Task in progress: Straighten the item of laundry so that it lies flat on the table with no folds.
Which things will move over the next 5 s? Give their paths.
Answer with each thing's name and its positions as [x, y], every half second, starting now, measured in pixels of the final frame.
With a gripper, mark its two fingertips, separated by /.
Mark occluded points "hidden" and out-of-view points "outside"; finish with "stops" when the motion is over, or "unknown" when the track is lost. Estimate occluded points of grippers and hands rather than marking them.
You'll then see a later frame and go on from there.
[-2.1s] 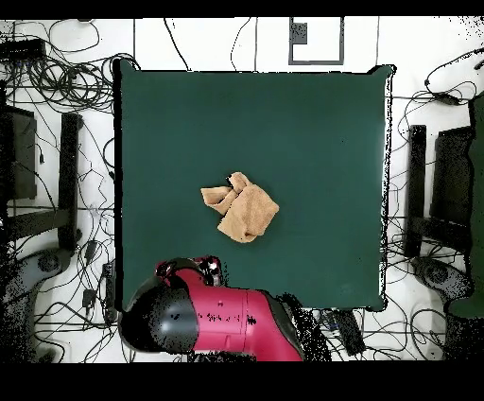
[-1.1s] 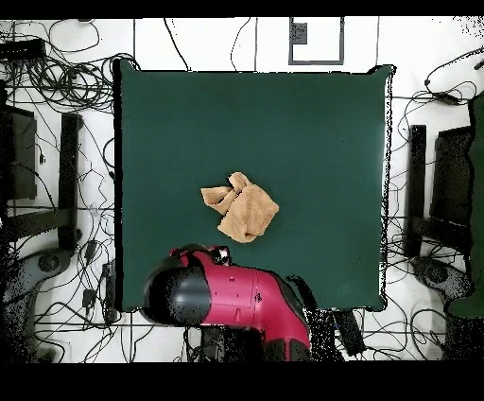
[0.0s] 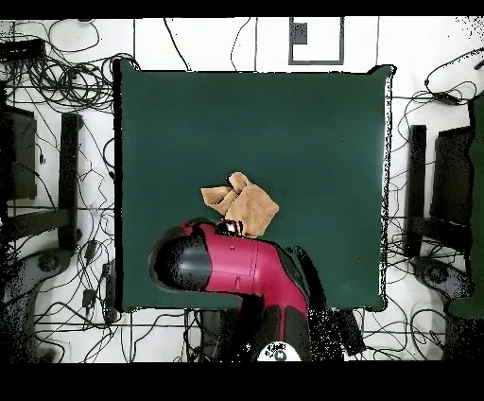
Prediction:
gripper: [212, 225]/[229, 224] [223, 211]/[240, 211] [230, 201]/[247, 202] [239, 208]/[255, 211] [243, 215]/[259, 218] [239, 213]/[254, 216] [239, 210]/[254, 214] [237, 204]/[251, 208] [229, 195]/[243, 199] [225, 192]/[239, 196] [223, 195]/[236, 200]

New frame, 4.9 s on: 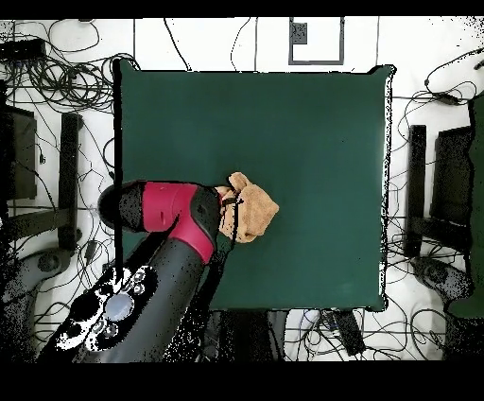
gripper: [224, 194]/[237, 198] [223, 198]/[237, 203] [228, 195]/[241, 201] [240, 197]/[253, 203] [240, 189]/[254, 195] [239, 177]/[253, 183] [237, 181]/[250, 186] [234, 181]/[247, 186] [228, 184]/[240, 188] [223, 191]/[236, 195] [222, 193]/[235, 198]

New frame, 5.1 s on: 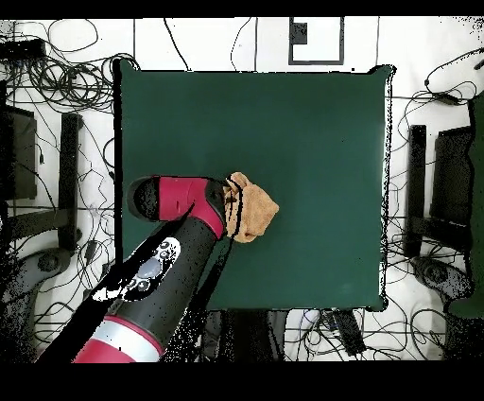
gripper: [222, 193]/[235, 198] [226, 195]/[238, 200] [228, 197]/[240, 201] [229, 199]/[242, 204] [233, 206]/[245, 210] [236, 210]/[248, 214] [237, 207]/[249, 212] [236, 205]/[248, 210] [235, 204]/[247, 209] [233, 199]/[246, 205] [237, 198]/[250, 204]

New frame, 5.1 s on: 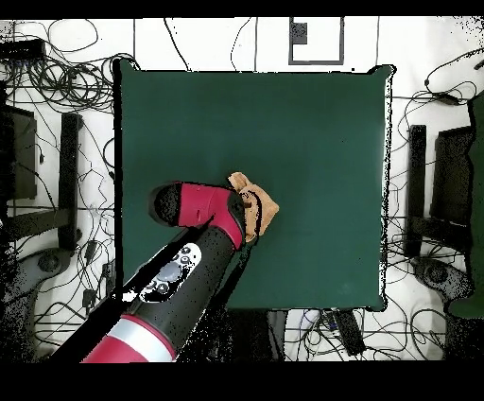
gripper: [238, 198]/[250, 203] [238, 196]/[251, 202] [238, 194]/[251, 199] [239, 192]/[251, 198] [239, 194]/[251, 199] [241, 199]/[253, 205] [241, 198]/[253, 203] [242, 200]/[254, 205] [245, 200]/[255, 205] [250, 202]/[250, 202] [250, 198]/[250, 198]

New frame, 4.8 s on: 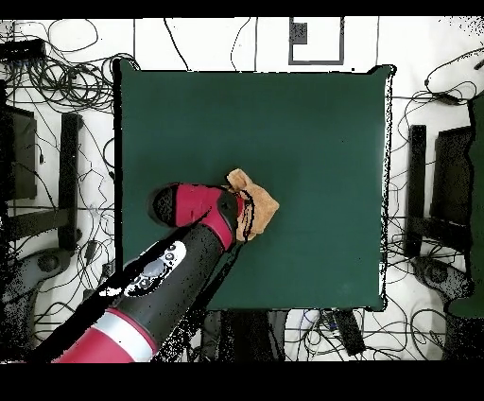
tan towel: [242, 205] [239, 197] [237, 193] [236, 192] [234, 190] [234, 187] [235, 184] [236, 184] [231, 186] [219, 188] [217, 188]
gripper: [250, 200]/[250, 200] [248, 192]/[248, 192] [246, 187]/[246, 187] [245, 188]/[245, 188] [239, 187]/[239, 187] [241, 180]/[241, 180] [243, 178]/[243, 178] [245, 180]/[245, 180] [236, 185]/[236, 185] [212, 187]/[212, 187] [212, 186]/[212, 186]

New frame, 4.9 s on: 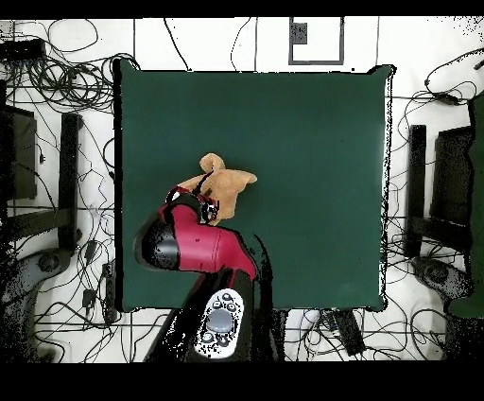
tan towel: [216, 188] [219, 188] [217, 188] [217, 188] [222, 189] [226, 191] [227, 192] [228, 194] [229, 195] stops
gripper: [206, 187]/[206, 187] [220, 186]/[220, 186] [223, 193]/[223, 193] [215, 193]/[215, 193] [239, 195]/[239, 195] [248, 204]/[248, 204] [242, 204]/[242, 204] [244, 208]/[244, 208] [245, 215]/[245, 215] [252, 216]/[252, 216] [258, 215]/[258, 215]

